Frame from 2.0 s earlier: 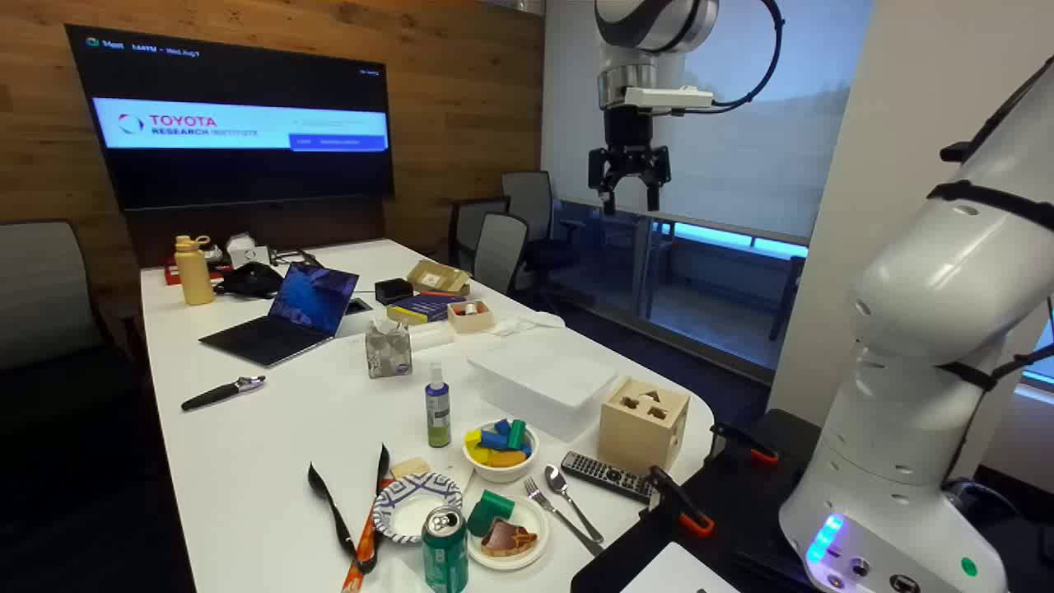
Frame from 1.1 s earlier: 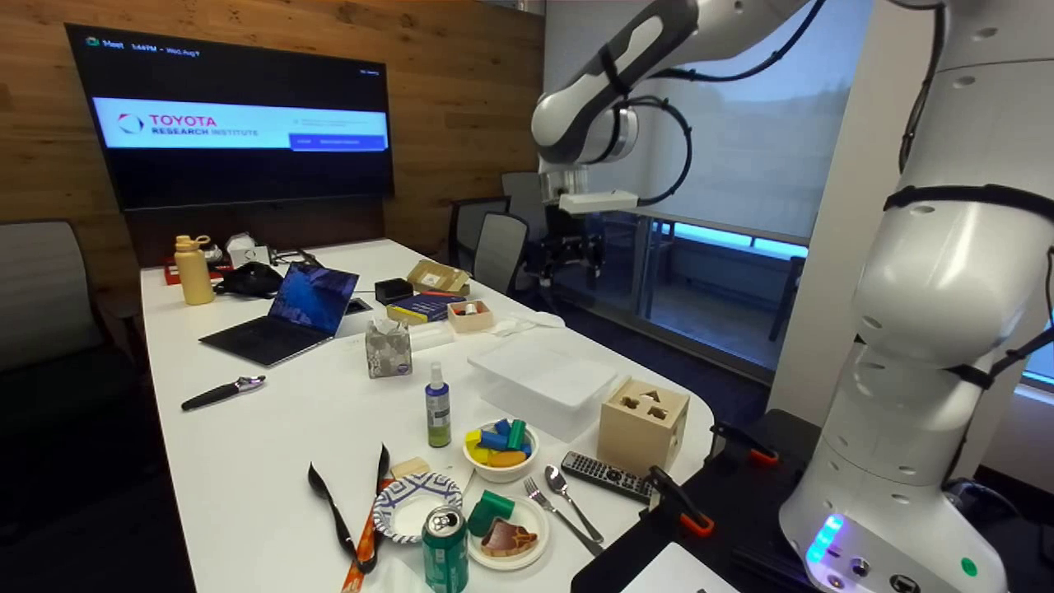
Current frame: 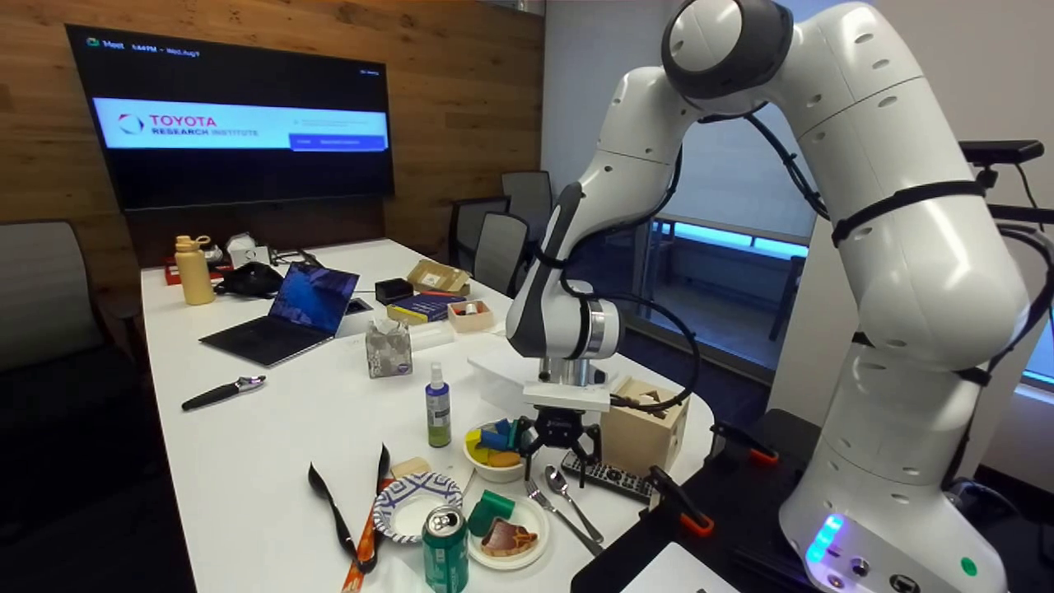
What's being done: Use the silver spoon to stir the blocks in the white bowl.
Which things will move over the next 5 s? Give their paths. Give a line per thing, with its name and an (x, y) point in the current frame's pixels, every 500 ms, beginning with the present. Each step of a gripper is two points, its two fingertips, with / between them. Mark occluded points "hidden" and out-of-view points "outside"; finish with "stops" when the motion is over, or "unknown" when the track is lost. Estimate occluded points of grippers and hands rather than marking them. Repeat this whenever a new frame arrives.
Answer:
gripper: (580, 485)/(530, 479) (608, 472)/(561, 474) (596, 475)/(552, 483) (598, 501)/(554, 509) (595, 497)/(551, 504) (587, 495)/(545, 501) (596, 499)/(553, 502) (605, 498)/(562, 501) (603, 493)/(559, 499) (592, 498)/(565, 502) (575, 499)/(571, 500)

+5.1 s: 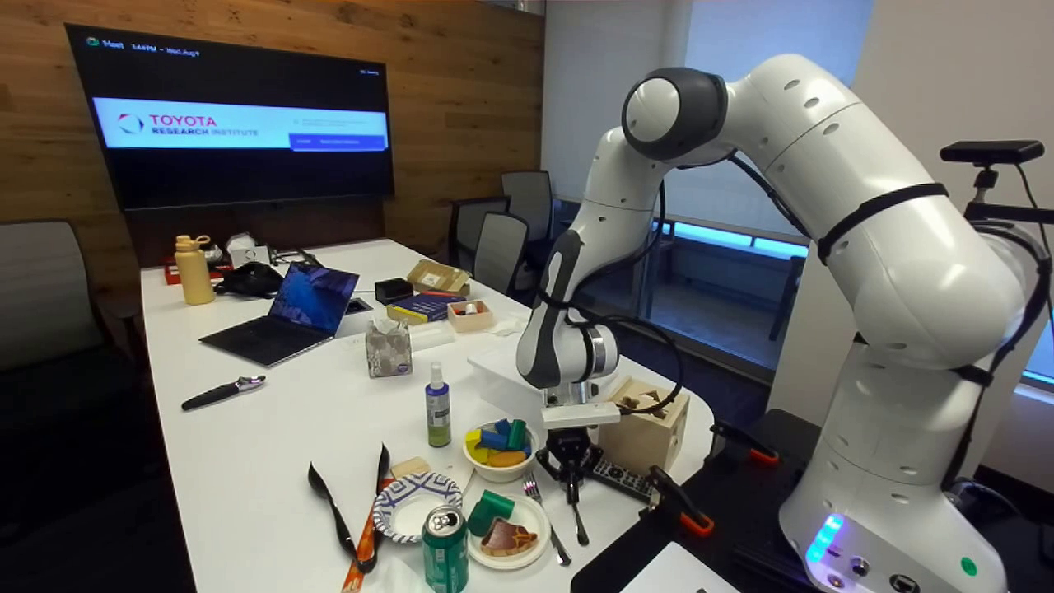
silver spoon: (575, 504) (572, 499) (560, 460) (526, 426) (524, 422) (525, 420) (530, 418) (542, 411) (538, 413) (523, 442) (516, 453)
gripper: (575, 499)/(572, 500) (572, 494)/(569, 495) (560, 456)/(556, 456) (524, 418)/(521, 418) (522, 431)/(519, 430) (524, 417)/(521, 416) (529, 423)/(526, 422) (542, 413)/(539, 413) (538, 411)/(534, 411) (524, 451)/(520, 451) (516, 464)/(513, 464)

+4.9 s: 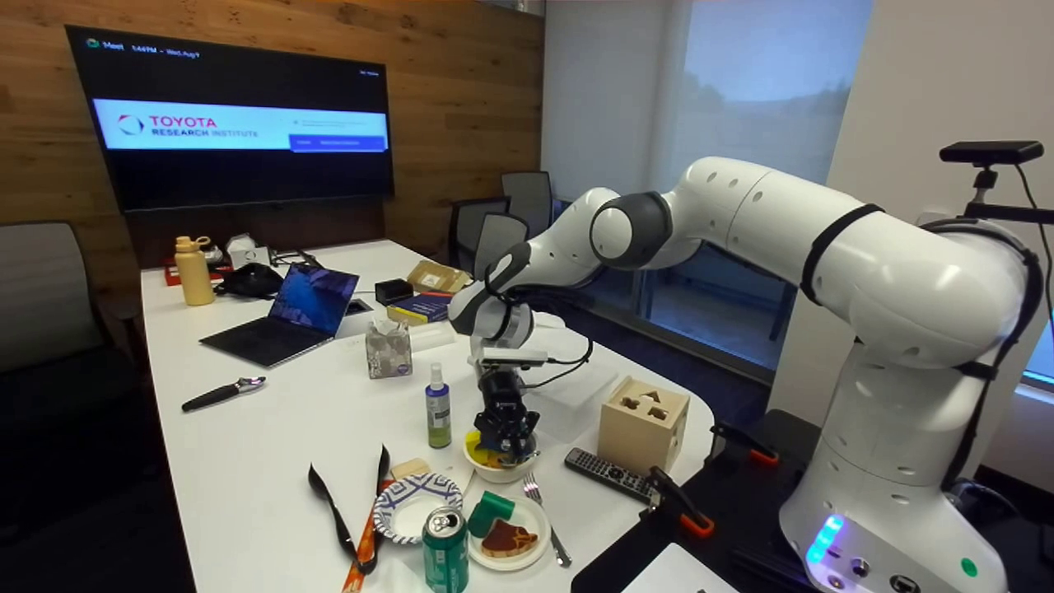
silver spoon: (519, 453) (509, 454) (500, 454) (493, 452) (486, 449) (492, 444) (517, 435) (527, 439) (521, 446) (513, 448) (507, 449)
gripper: (519, 462)/(515, 462) (510, 462)/(506, 463) (506, 457)/(502, 457) (497, 454)/(494, 454) (483, 454)/(480, 455) (492, 451)/(488, 452) (521, 438)/(518, 438) (533, 444)/(529, 444) (525, 454)/(521, 454) (518, 452)/(514, 453) (513, 459)/(510, 459)

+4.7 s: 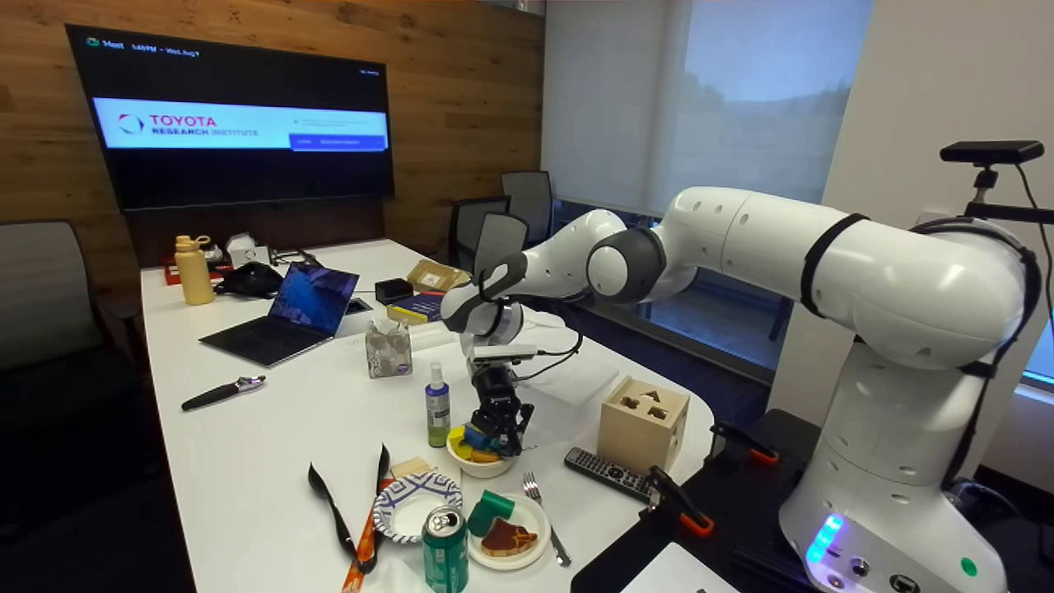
silver spoon: (512, 448) (503, 450) (495, 448) (486, 441) (469, 441) (464, 436) (482, 422) (500, 410) (514, 412) (524, 424) (520, 464)
white bowl: (483, 448) (483, 448) (479, 444) (471, 436) (454, 428) stops
green cylinder block: (497, 437) hidden hidden (491, 425) (476, 418) (474, 412) (496, 415) (517, 419) stops
blue blocks: (479, 435) (478, 434) hidden hidden (456, 416) stops
yellow blocks: (473, 450) (472, 450) (467, 445) (460, 438) (442, 431) stops
small spray bottle: (438, 409) (438, 409) (436, 407) (432, 405) (416, 402) stops
gripper: (517, 455)/(514, 456) (509, 461)/(505, 462) (503, 456)/(500, 457) (492, 449)/(489, 449) (470, 446)/(467, 447) (465, 440)/(462, 441) (477, 428)/(473, 429) (501, 414)/(498, 414) (518, 406)/(515, 406) (525, 428)/(521, 428) (525, 473)/(521, 474)

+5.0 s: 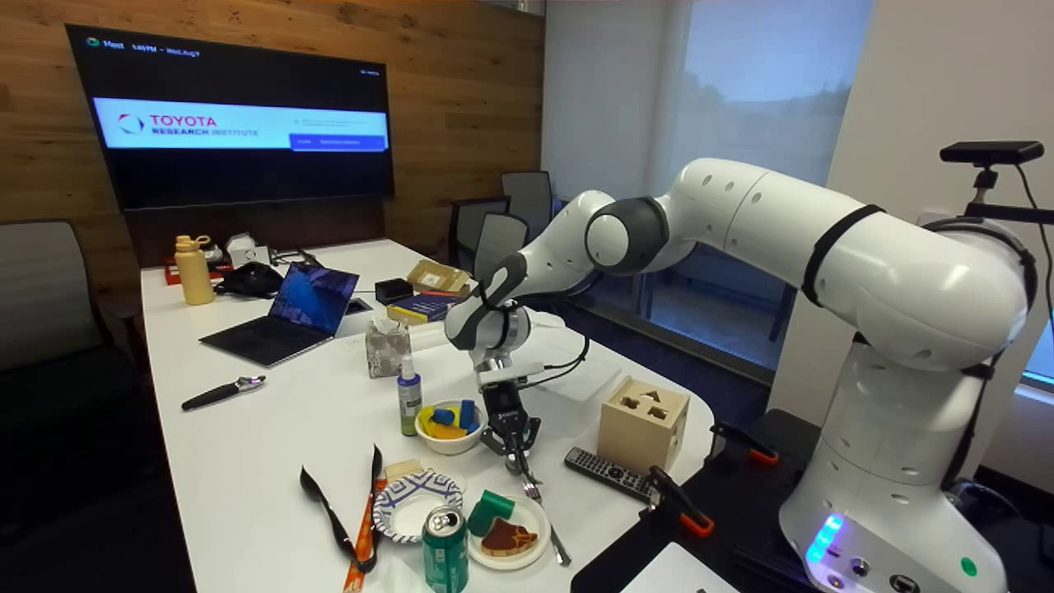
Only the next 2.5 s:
silver spoon: (520, 464) (537, 471) (553, 478) (565, 486) (569, 496) (573, 504)
gripper: (525, 473)/(521, 474) (529, 479)/(525, 480) (552, 481)/(548, 482) (569, 485)/(565, 486) (577, 489)/(570, 490) (583, 481)/(551, 486)

